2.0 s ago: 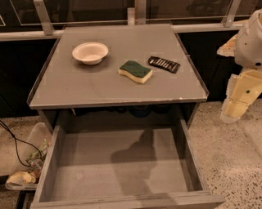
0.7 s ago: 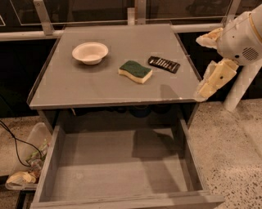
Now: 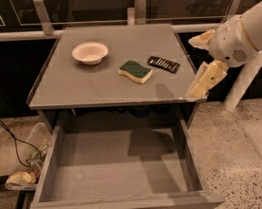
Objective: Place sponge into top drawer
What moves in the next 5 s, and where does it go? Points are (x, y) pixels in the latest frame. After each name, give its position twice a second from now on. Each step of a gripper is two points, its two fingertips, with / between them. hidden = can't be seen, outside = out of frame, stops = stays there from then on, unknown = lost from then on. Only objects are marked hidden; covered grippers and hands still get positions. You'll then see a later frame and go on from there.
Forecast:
white gripper with yellow fingers: (190, 41)/(190, 99) (173, 44)/(169, 95) (158, 48)/(150, 93) (151, 52)/(141, 91) (145, 55)/(133, 90) (141, 56)/(128, 89) (141, 58)/(128, 89) (141, 61)/(129, 88) (138, 64)/(130, 84) (136, 67)/(130, 82) (136, 67)/(130, 81)

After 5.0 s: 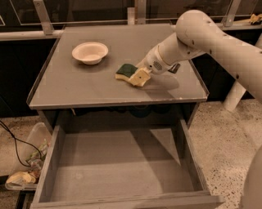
green and yellow sponge: (131, 75) (138, 76) (149, 82) (160, 92) (164, 105) (152, 119) (143, 139) (137, 149) (133, 148) (131, 145) (131, 144)
white gripper with yellow fingers: (136, 67)/(130, 81) (142, 66)/(137, 83) (153, 71)/(149, 91) (163, 80)/(160, 104) (167, 93)/(165, 117) (154, 108)/(153, 131) (145, 127)/(144, 151) (140, 138)/(137, 160) (136, 138)/(131, 159) (135, 136)/(129, 155) (135, 135)/(129, 154)

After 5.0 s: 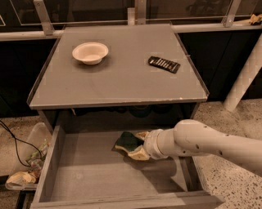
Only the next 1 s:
green and yellow sponge: (131, 144) (130, 148) (131, 151)
white gripper with yellow fingers: (135, 135)/(129, 154) (135, 136)/(128, 161) (138, 130)/(128, 171)

